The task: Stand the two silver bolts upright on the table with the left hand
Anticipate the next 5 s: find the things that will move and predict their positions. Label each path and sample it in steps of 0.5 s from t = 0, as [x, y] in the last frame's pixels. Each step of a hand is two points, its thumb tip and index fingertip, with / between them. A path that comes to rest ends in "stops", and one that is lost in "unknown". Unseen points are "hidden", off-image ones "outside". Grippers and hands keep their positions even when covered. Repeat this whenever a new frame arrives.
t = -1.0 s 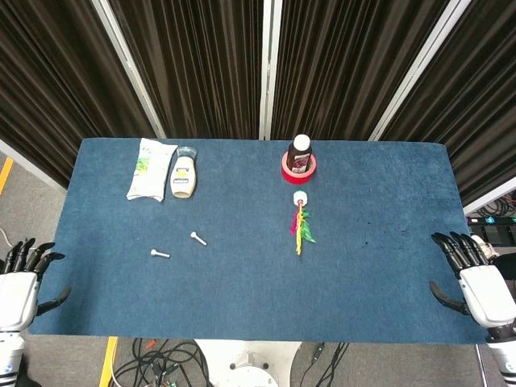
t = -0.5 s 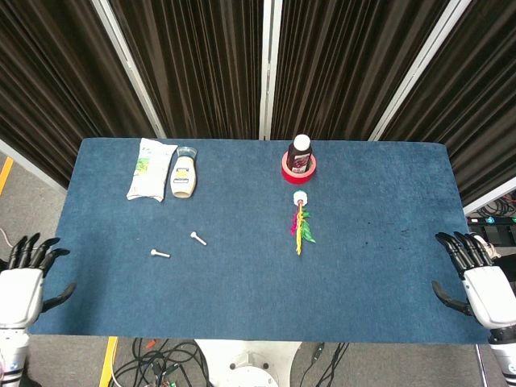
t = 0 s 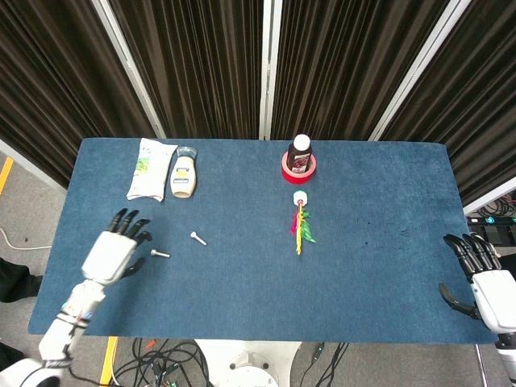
silver bolt: [160, 254] [160, 254] hidden hidden [163, 249] [168, 246] [168, 245] [167, 245] [167, 245] hidden hidden
left robot hand: [143, 259]/[151, 237] [168, 256]/[176, 235] [167, 255]/[176, 238] [165, 254]/[174, 236] [164, 252]/[171, 235] [164, 248]/[168, 238] [164, 247]/[165, 239] [163, 247]/[166, 237] [176, 247]/[184, 228] [194, 241]/[205, 222] [198, 241]/[210, 223]
right robot hand: [440, 284]/[444, 237] [444, 283]/[448, 236] [446, 284]/[451, 237] [446, 284]/[451, 237] [447, 285]/[451, 238] [447, 285]/[451, 238] [447, 285]/[452, 238] [447, 285]/[452, 239] [449, 286]/[454, 239] [454, 288]/[460, 241] [455, 288]/[462, 241]

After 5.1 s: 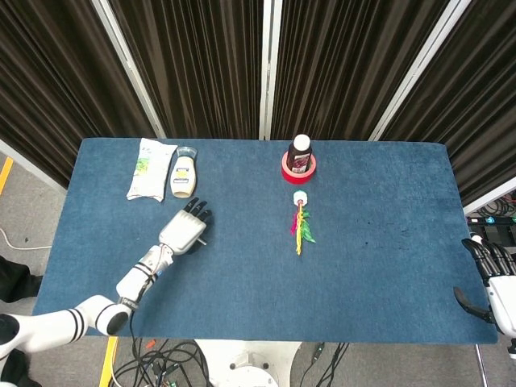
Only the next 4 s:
silver bolt: [198, 238] [198, 238] [201, 237] [207, 234] [205, 230] [202, 227] stops
left robot hand: [198, 242]/[210, 223] [202, 244]/[212, 227] [203, 241]/[213, 227] [210, 237]/[214, 230] [206, 233]/[209, 226] [202, 230]/[204, 223] [185, 227]/[189, 209] [126, 235]/[125, 203] [69, 255]/[62, 224]

